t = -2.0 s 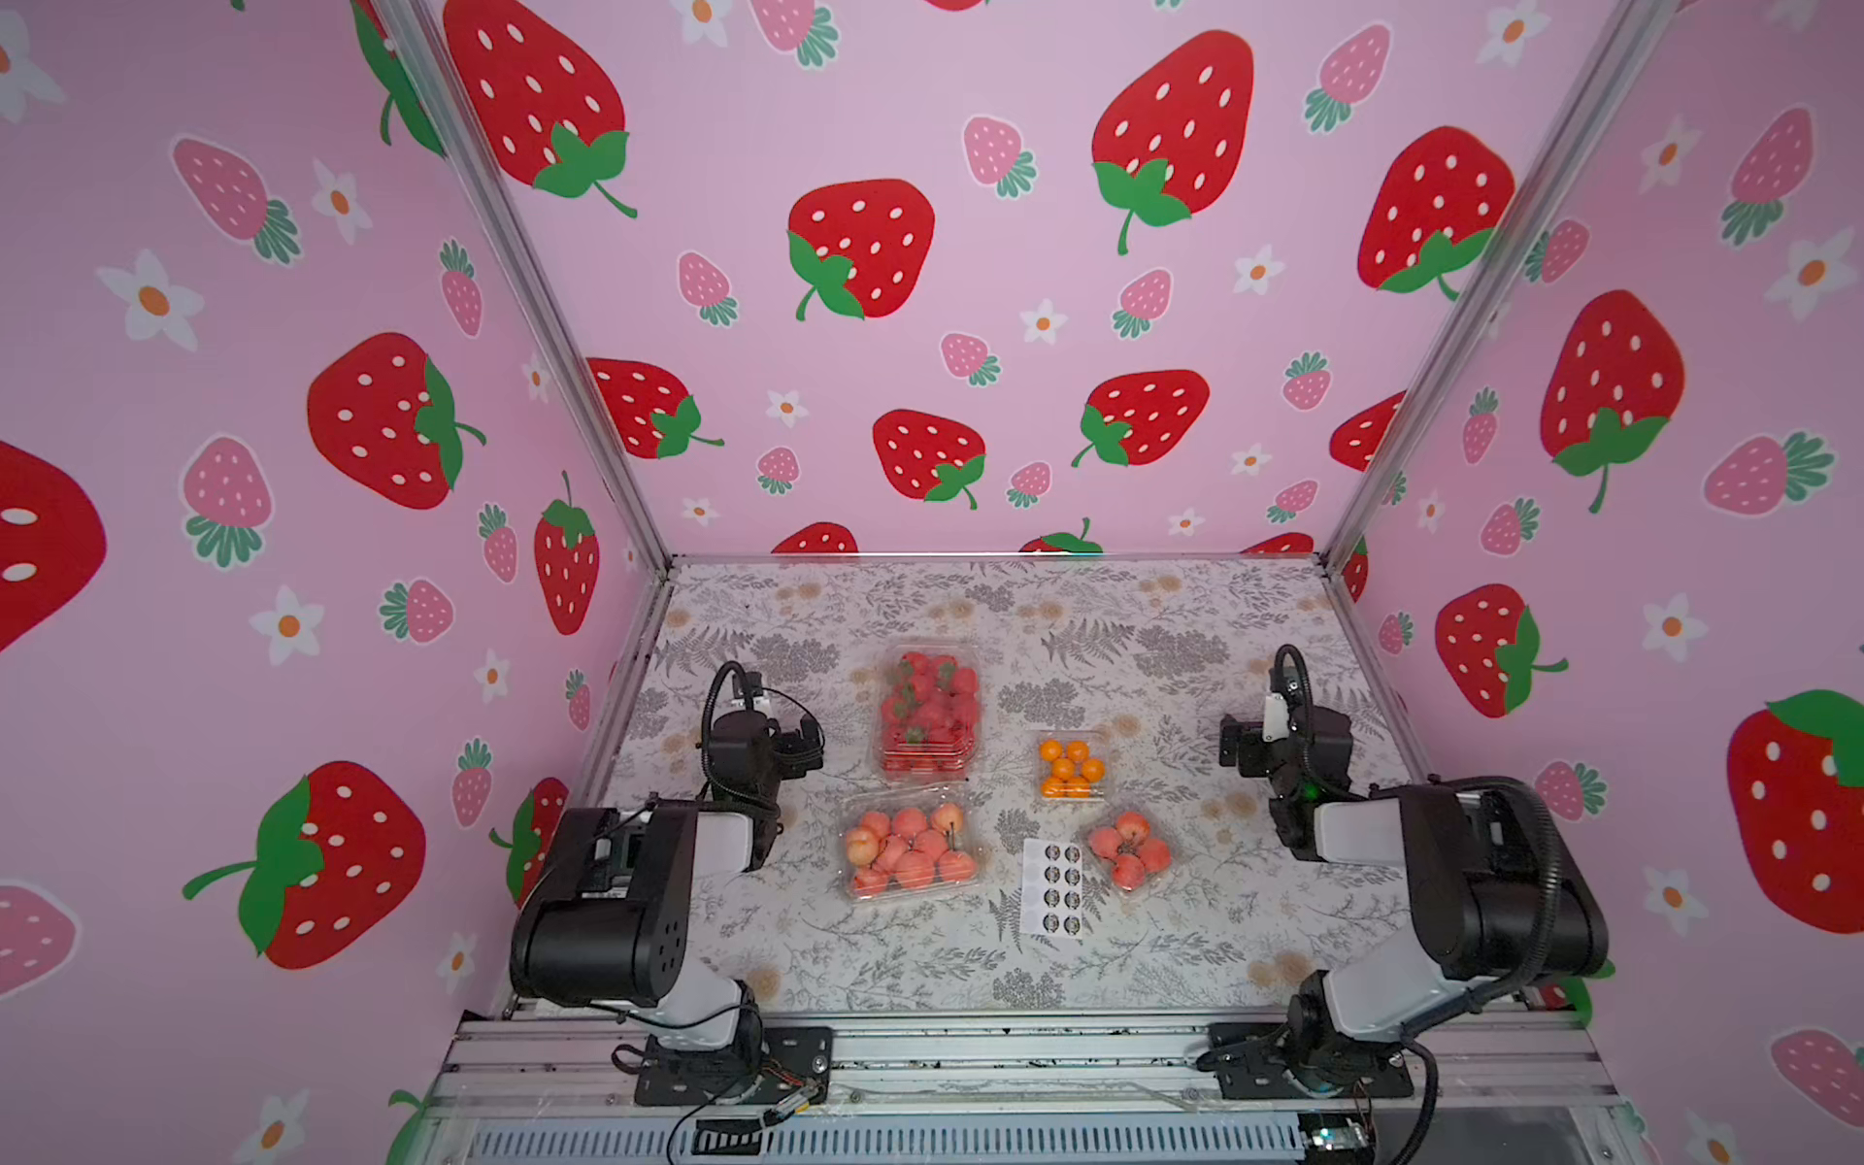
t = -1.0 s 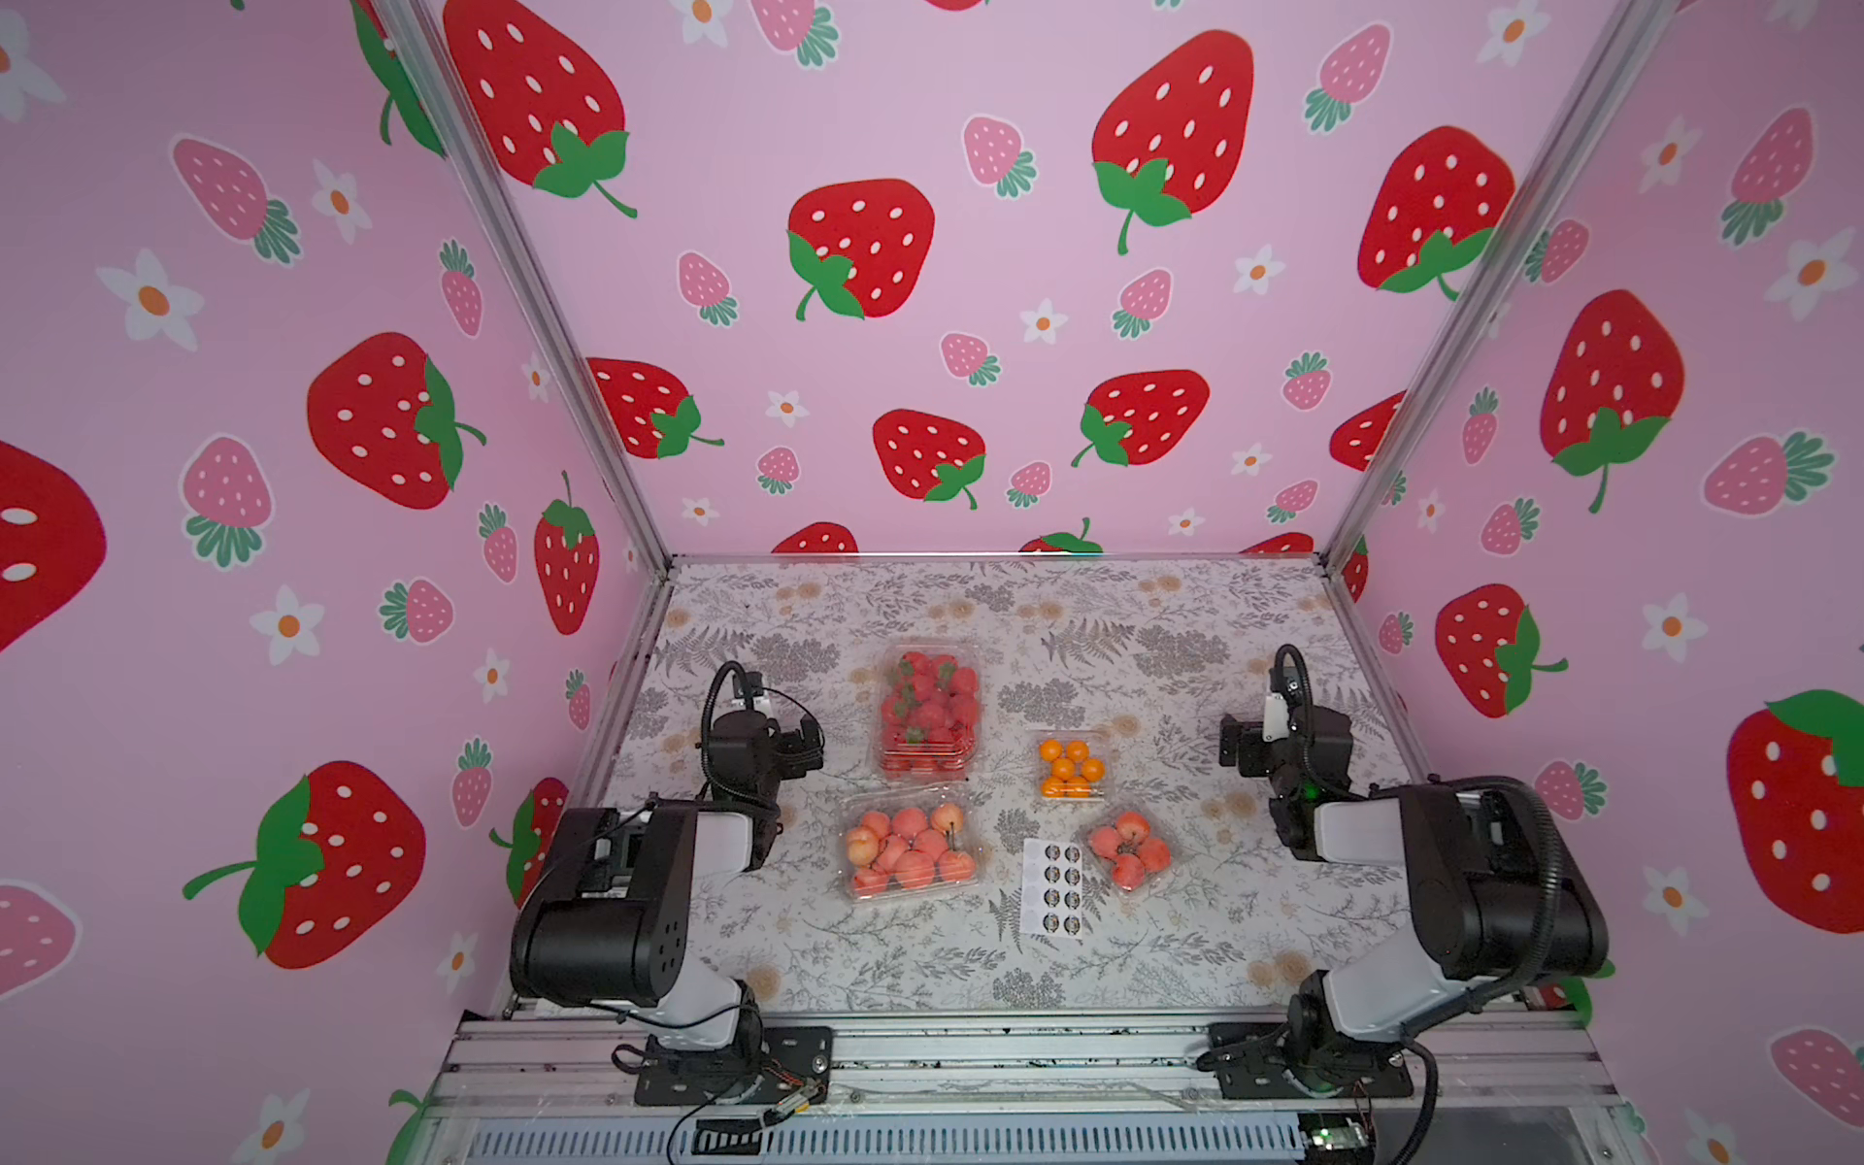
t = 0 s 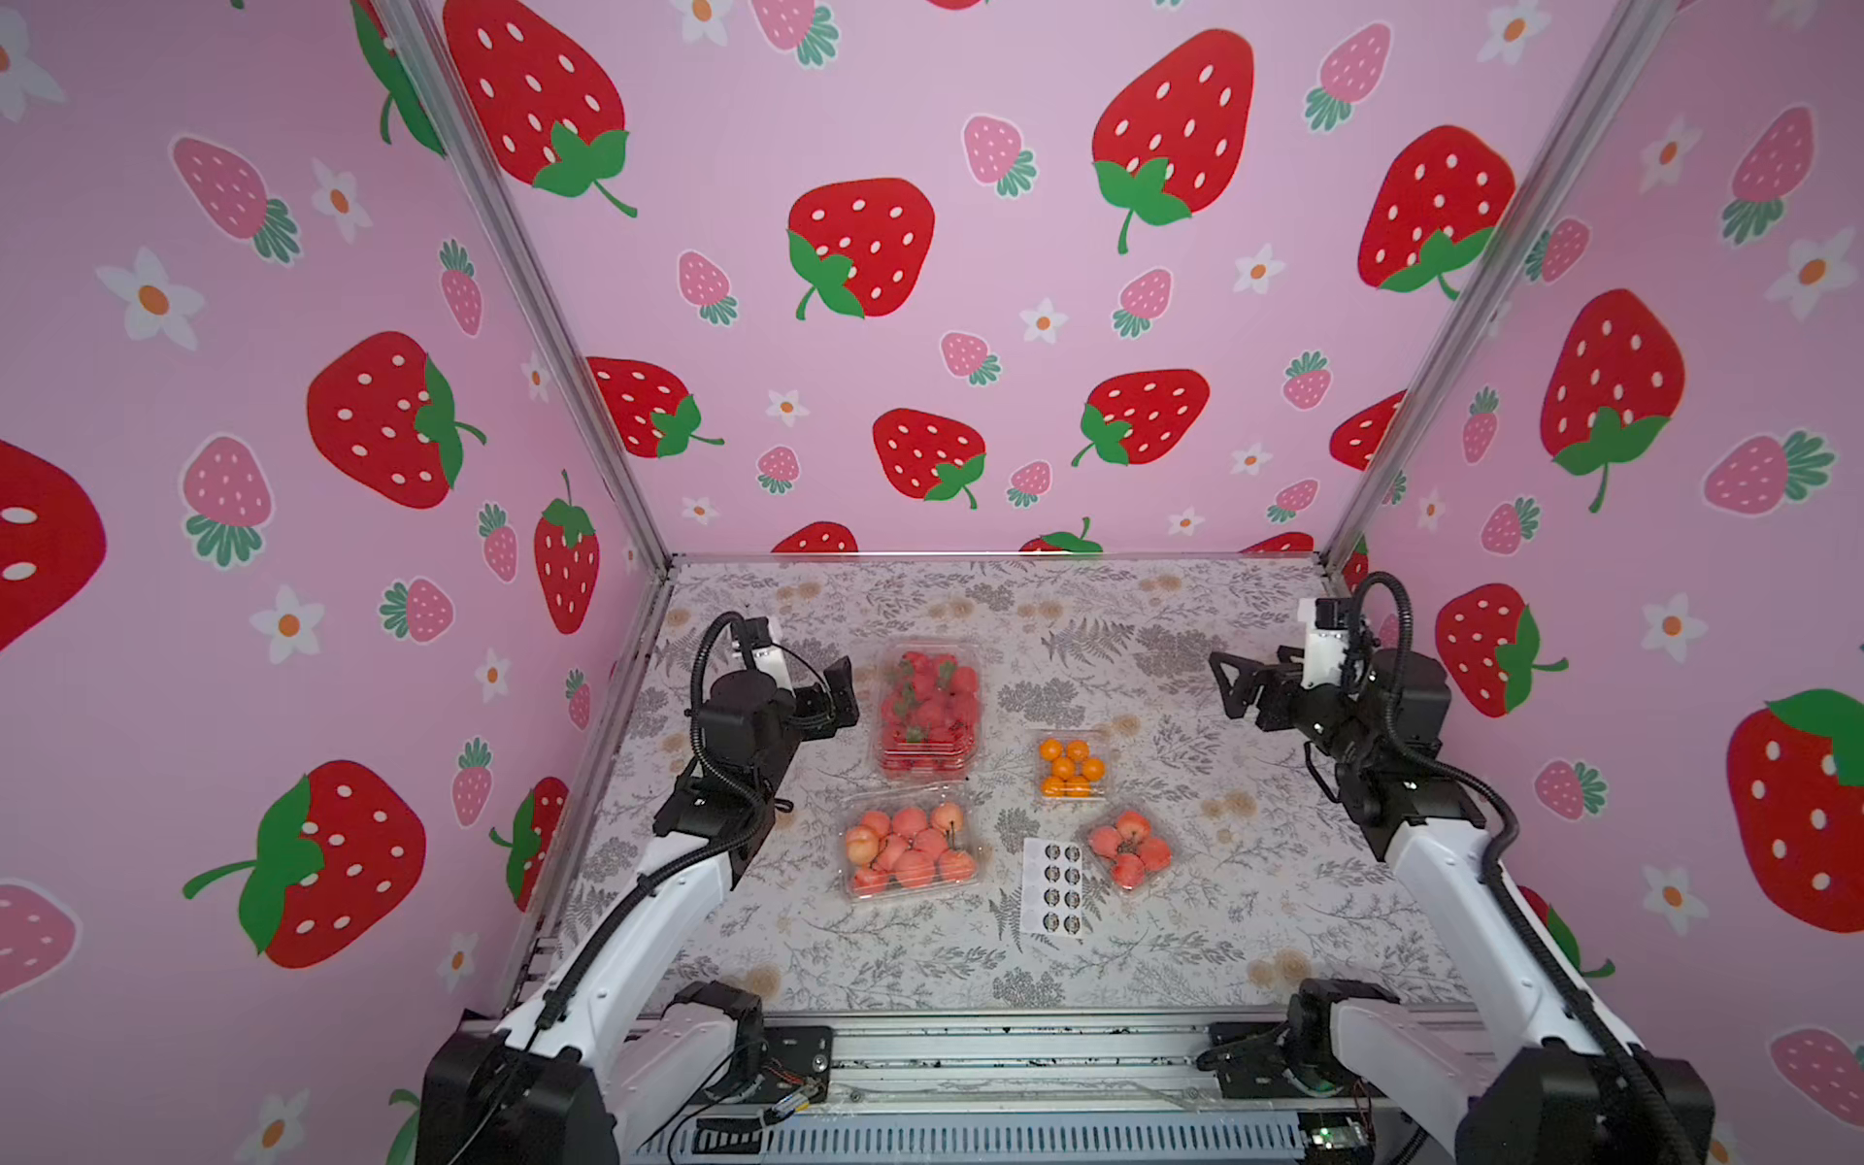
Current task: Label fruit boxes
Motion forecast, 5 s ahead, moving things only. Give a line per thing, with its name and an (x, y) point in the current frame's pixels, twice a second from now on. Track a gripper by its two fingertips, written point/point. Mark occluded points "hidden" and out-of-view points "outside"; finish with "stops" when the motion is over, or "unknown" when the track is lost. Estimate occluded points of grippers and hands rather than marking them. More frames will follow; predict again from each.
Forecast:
white sticker sheet: (1051, 885) (1051, 885) (1051, 885) (1051, 885) hidden hidden hidden hidden hidden (1022, 853) (1023, 840)
robot's left gripper: (776, 673)/(847, 663) (835, 713)/(895, 711) (933, 796)/(999, 824) (936, 824)/(1001, 851) (932, 822)/(997, 848) (934, 834)/(998, 861) (923, 829)/(988, 854) (912, 830)/(978, 855) (923, 836)/(985, 854) (957, 841)/(1003, 849) (989, 830)/(1012, 833)
robot's right gripper: (1214, 656)/(1278, 653) (1187, 706)/(1234, 715) (1153, 774)/(1219, 766) (1059, 867)/(1124, 834) (1010, 919)/(1077, 880) (1019, 928)/(1086, 896) (1001, 905)/(1069, 878) (1014, 895)/(1062, 879) (1044, 900)/(1069, 888) (1026, 880)/(1047, 867) (1004, 877)/(1024, 862)

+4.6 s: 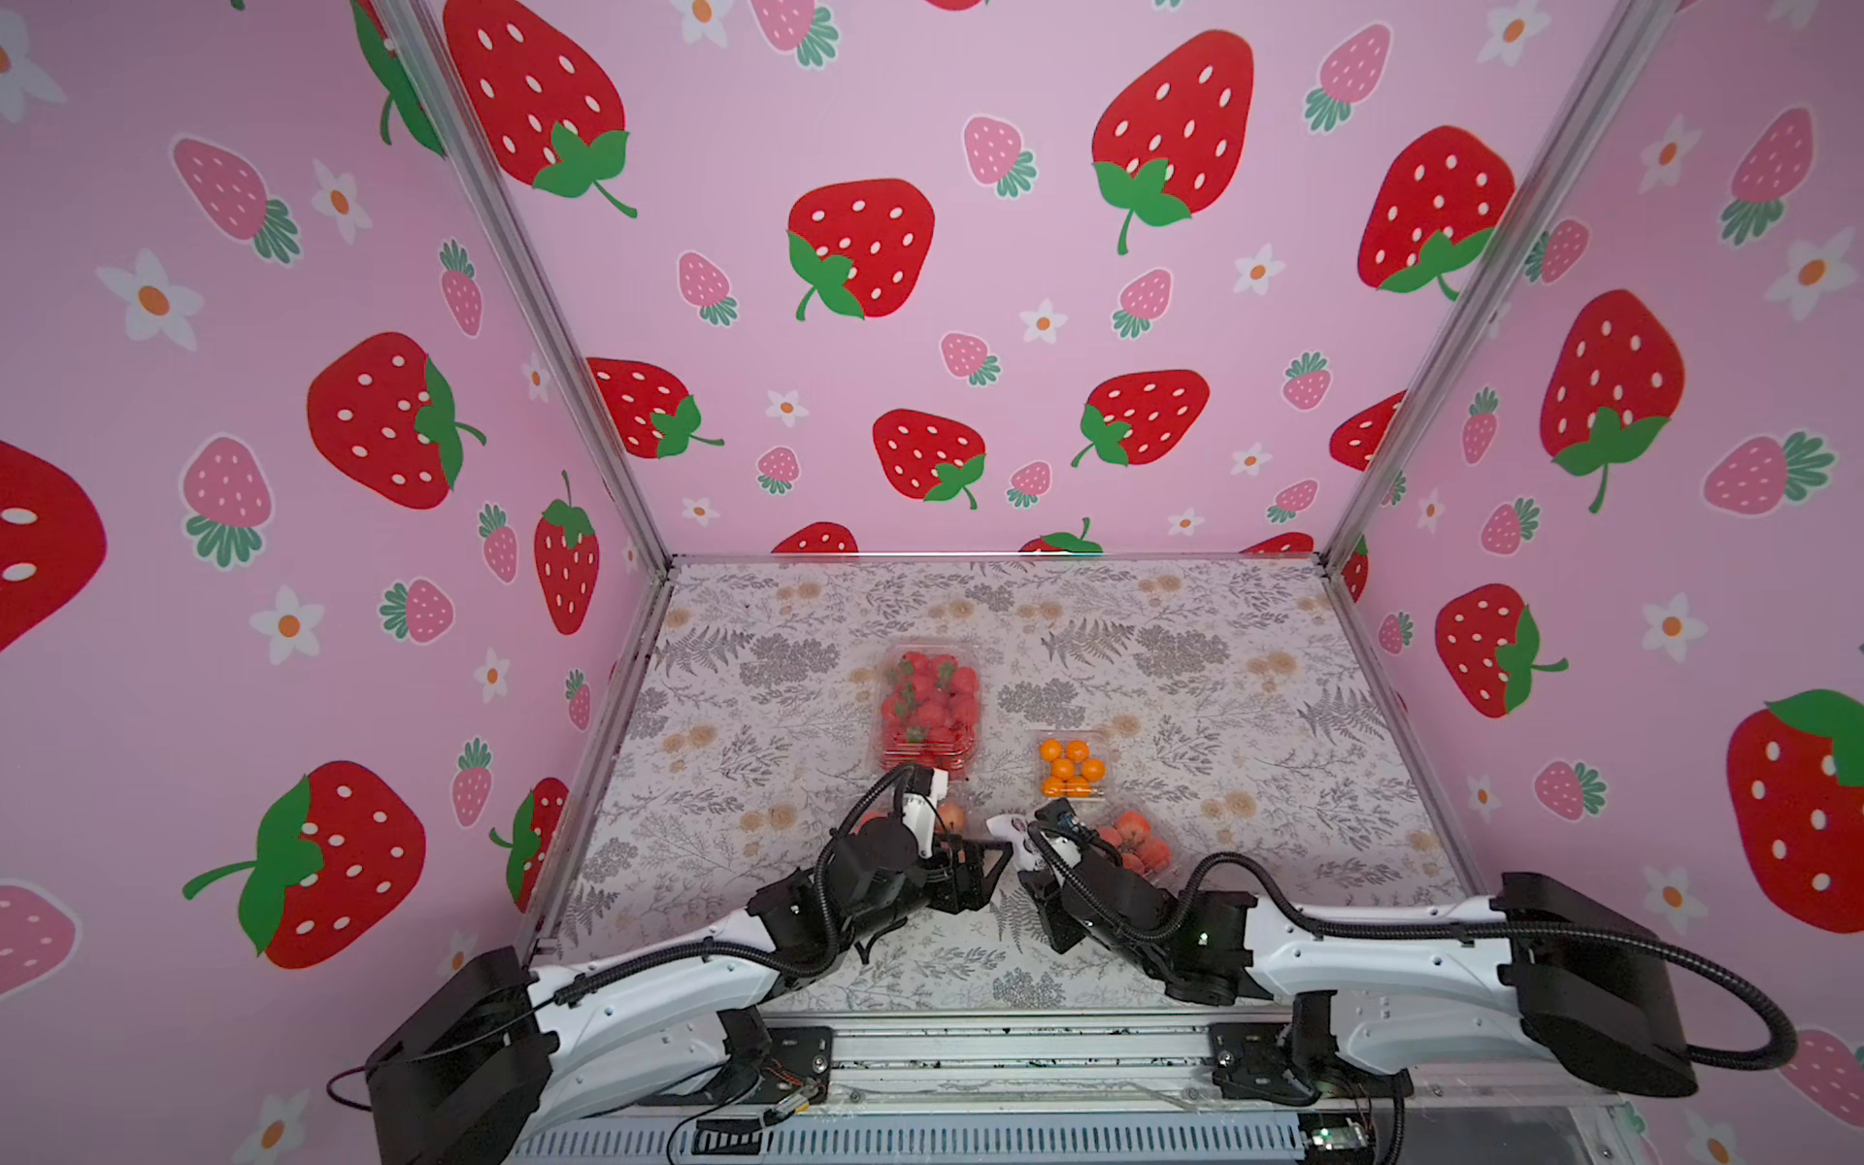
white sticker sheet: (1022, 853) (1023, 837) (1024, 820) (1028, 808) (1041, 815) (1055, 823) (1057, 829) stops
small round sticker label: hidden hidden hidden (1047, 774) (1053, 783) (1059, 793) (1060, 802) stops
robot's left gripper: (963, 841)/(1010, 848) (995, 828)/(1009, 830) (999, 813)/(1000, 813) (1031, 792)/(1032, 793) (1041, 802)/(1042, 803) stops
robot's right gripper: (1020, 877)/(1041, 863) (1002, 877)/(1022, 862) (1003, 857)/(1060, 815) (1055, 823)/(1077, 785) (1062, 813)/(1064, 792) (1059, 799)/(1060, 797) (1063, 804)/(1063, 802) (1063, 807)/(1063, 806) stops

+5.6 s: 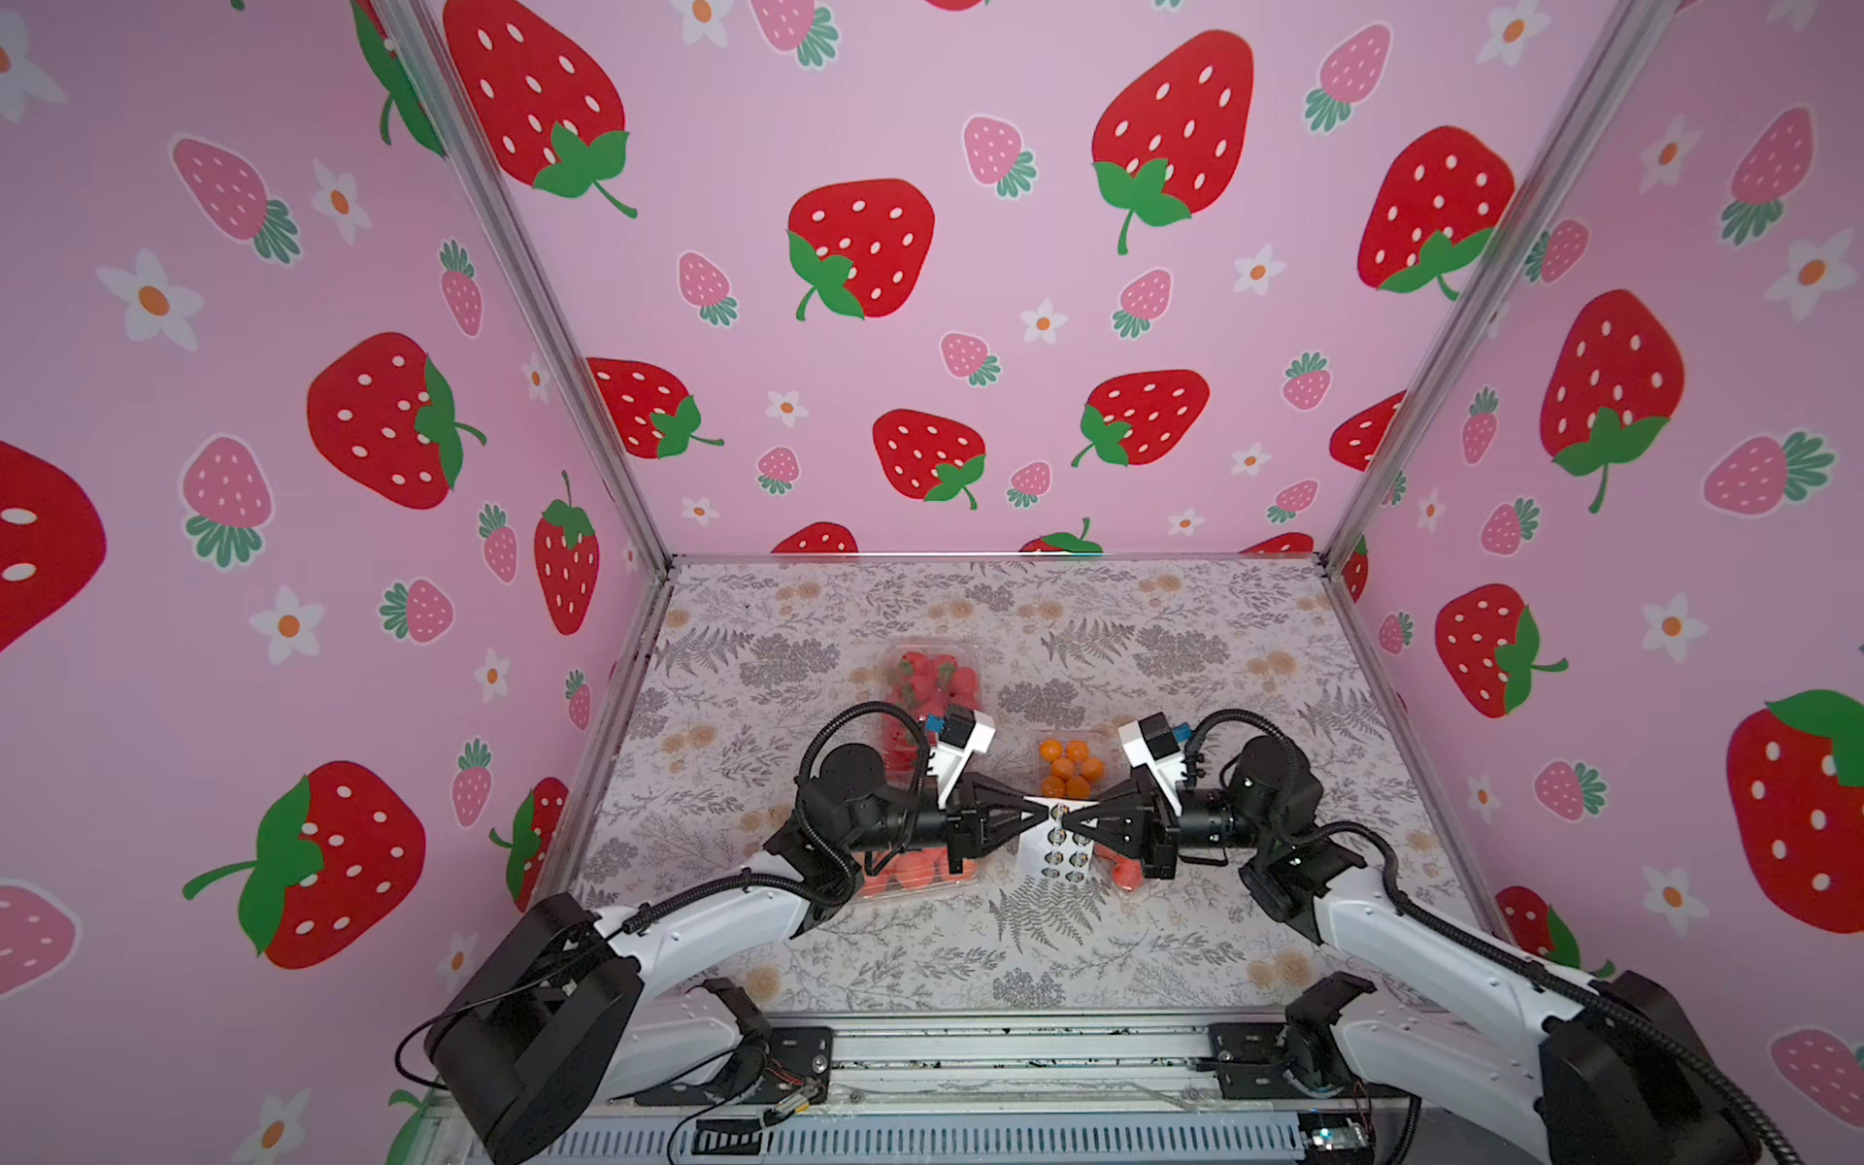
robot's left gripper: (1045, 808)/(1047, 814) (1051, 821)/(1051, 822) (1055, 829)/(1055, 831) (1050, 833)/(1050, 834) (1044, 829)/(1044, 831) (1040, 826)/(1040, 828) (1041, 820)/(1042, 829) (1043, 822)/(1046, 839) (1042, 820)/(1048, 849) (1042, 823)/(1049, 856) (1016, 820)/(1025, 856)

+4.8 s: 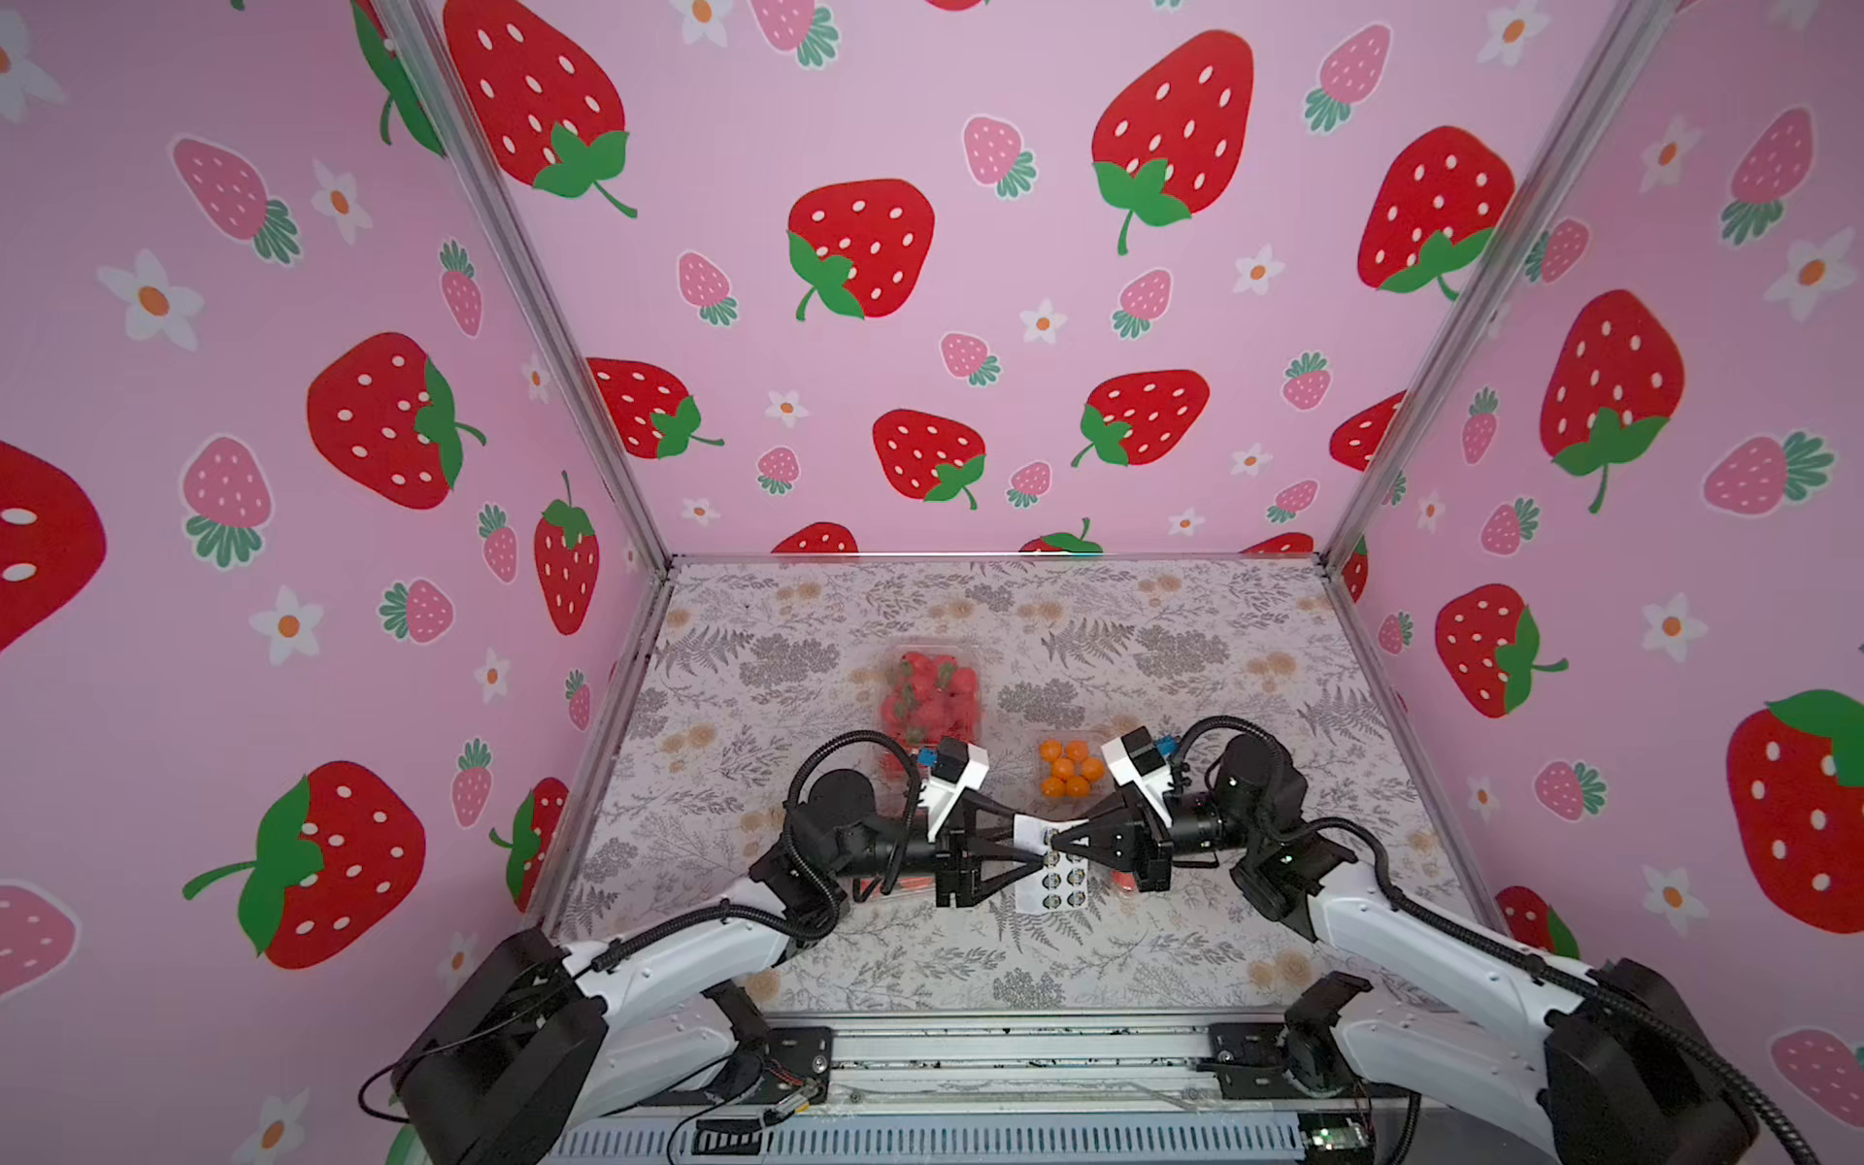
white sticker sheet: (1048, 865) (1051, 865) (1051, 865) (1051, 868) (1051, 868) (1051, 865) (1043, 845) (1034, 824) (1028, 827) (1028, 824) (1033, 844)
robot's left gripper: (1033, 825)/(1041, 863) (1015, 821)/(1025, 851) (1025, 813)/(1035, 844) (1038, 815)/(1049, 849) (1034, 810)/(1044, 845) (1032, 827)/(1036, 841) (1030, 824)/(1031, 826) (1028, 798)/(1028, 799) stops
robot's right gripper: (1052, 842)/(1052, 840) (1053, 844)/(1052, 842) (1053, 844)/(1052, 842) (1052, 844)/(1052, 842) (1053, 845)/(1052, 843) (1053, 845)/(1052, 843) (1054, 844)/(1051, 819) (1056, 804)/(1093, 777) (1040, 789)/(1055, 780) (1052, 786)/(1054, 785) (1076, 791)/(1078, 790)

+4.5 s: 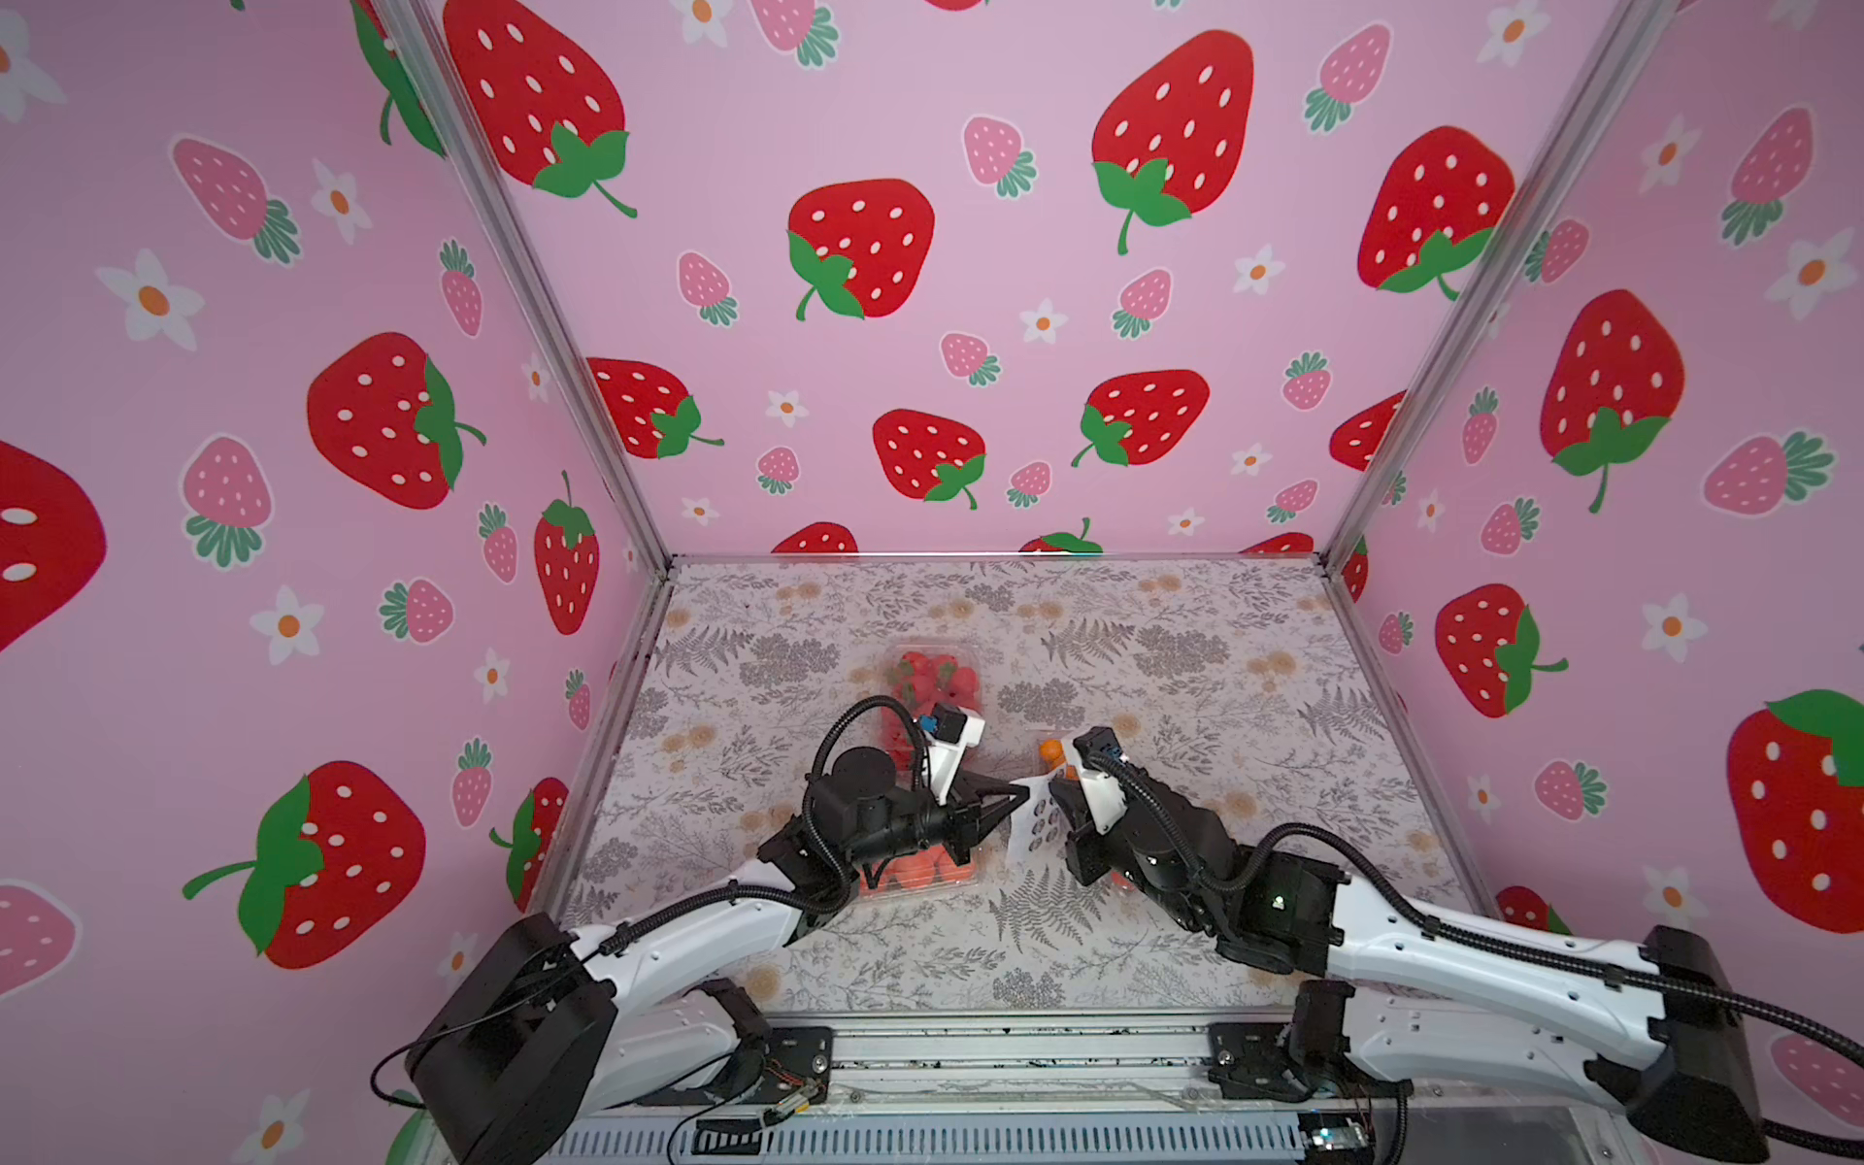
white sticker sheet: (1028, 824) (1033, 844) (1037, 865) (1037, 881) stops
robot's left gripper: (1027, 792)/(1028, 793) (1026, 792)/(1027, 793) (1041, 823)/(1042, 823) (1020, 844)/(1035, 847) (1007, 813)/(1047, 827) (903, 726)/(922, 723) (899, 729)/(916, 724) (903, 733)/(921, 729) (902, 733)/(921, 729) (909, 719)/(914, 717) (909, 711)/(911, 710)
robot's right gripper: (1052, 786)/(1054, 785) (1076, 791)/(1078, 790) (1085, 760)/(1087, 760) (1075, 767)/(1076, 766) (1072, 753)/(1074, 752) (992, 687)/(994, 686) (942, 685)/(944, 684) (933, 695)/(934, 694) (917, 703)/(937, 690) (938, 672)/(941, 670) (930, 694)/(932, 693)

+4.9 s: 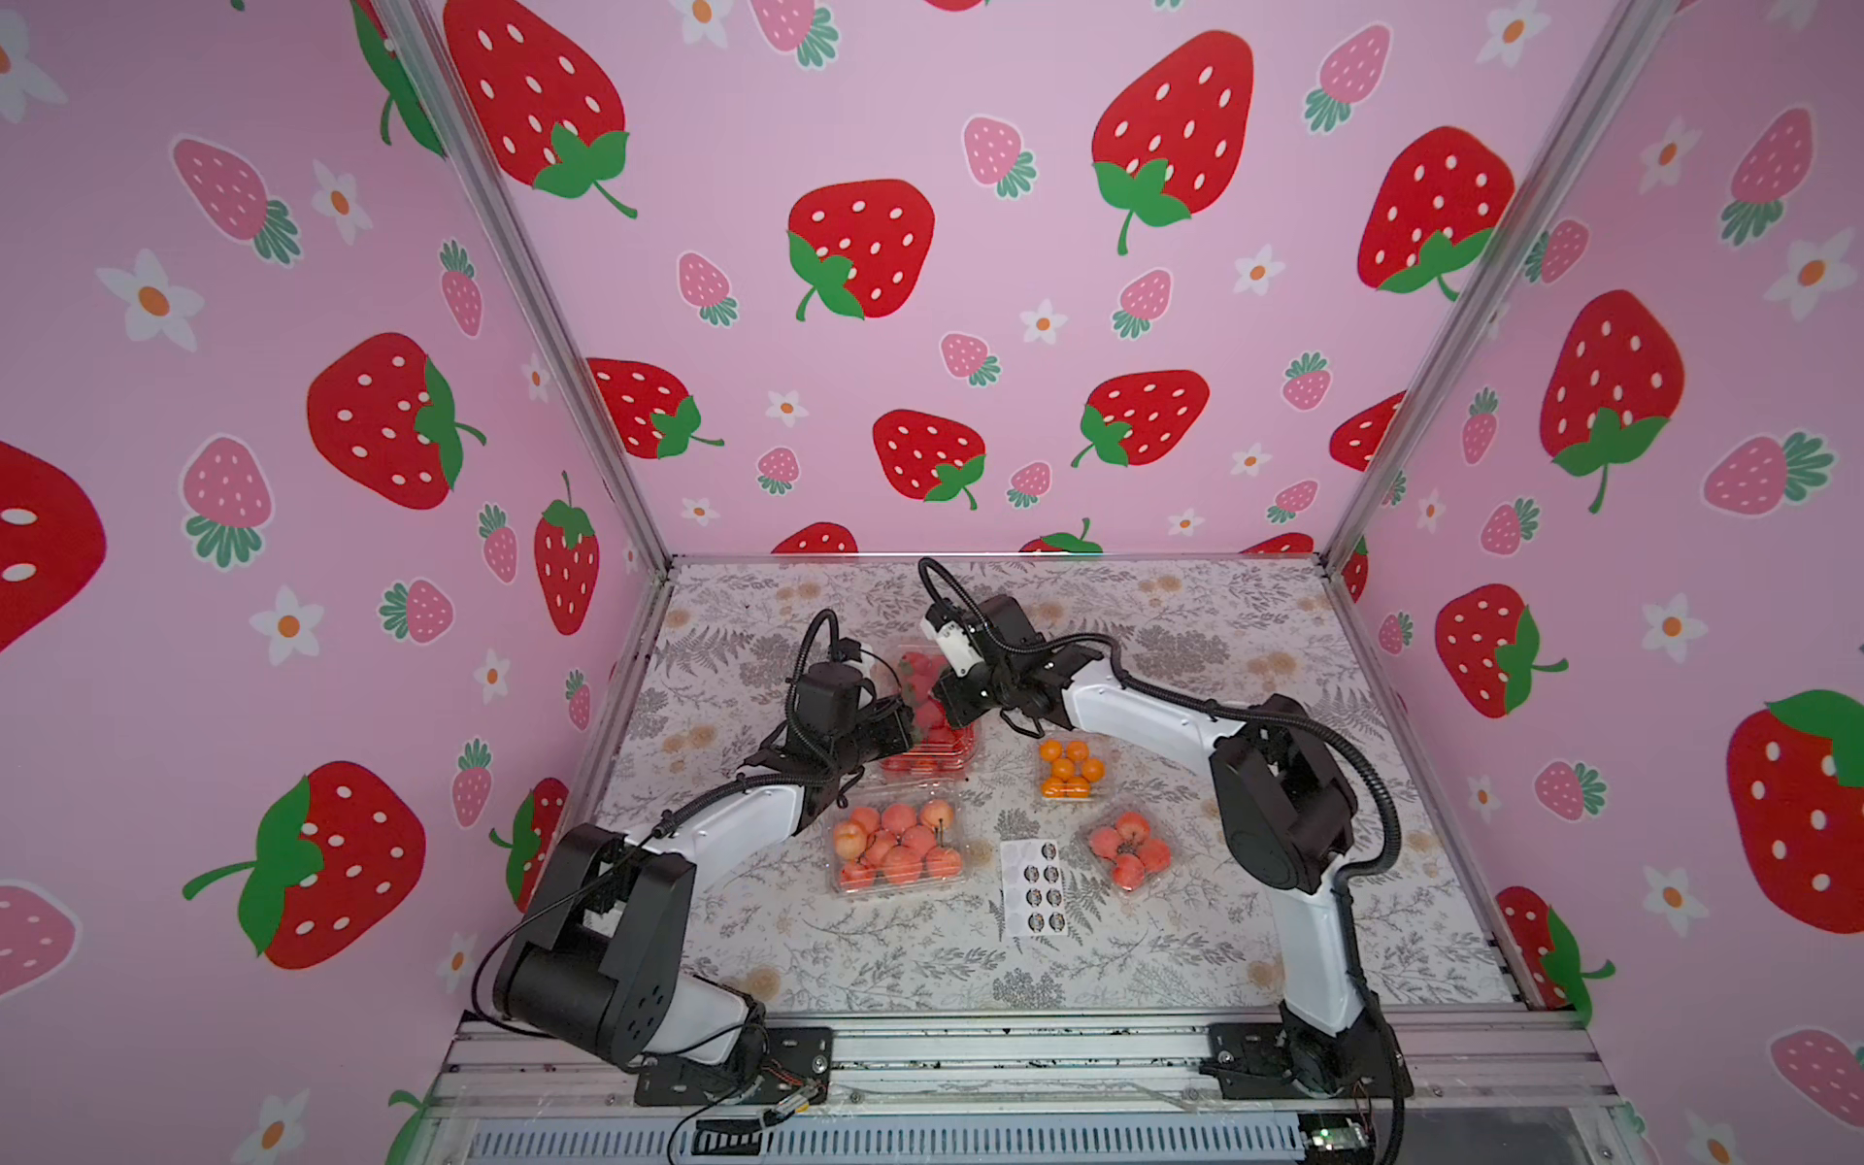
robot's left gripper: (910, 712)/(912, 712) (911, 709)/(913, 708) (900, 696)/(952, 693) (959, 779)/(1018, 800) (946, 851)/(1001, 869) (940, 855)/(975, 866) (932, 855)/(968, 864) (929, 858)/(969, 868) (906, 845)/(949, 853) (905, 856)/(947, 863) (944, 857)/(979, 865)
robot's right gripper: (933, 690)/(934, 689) (923, 691)/(924, 691) (953, 698)/(995, 672) (1009, 801)/(1068, 761) (1001, 900)/(1059, 853) (1010, 920)/(1068, 881) (1006, 907)/(1051, 883) (1006, 912)/(1062, 883) (984, 919)/(1044, 884) (1005, 909)/(1031, 895) (1034, 910)/(1046, 900)

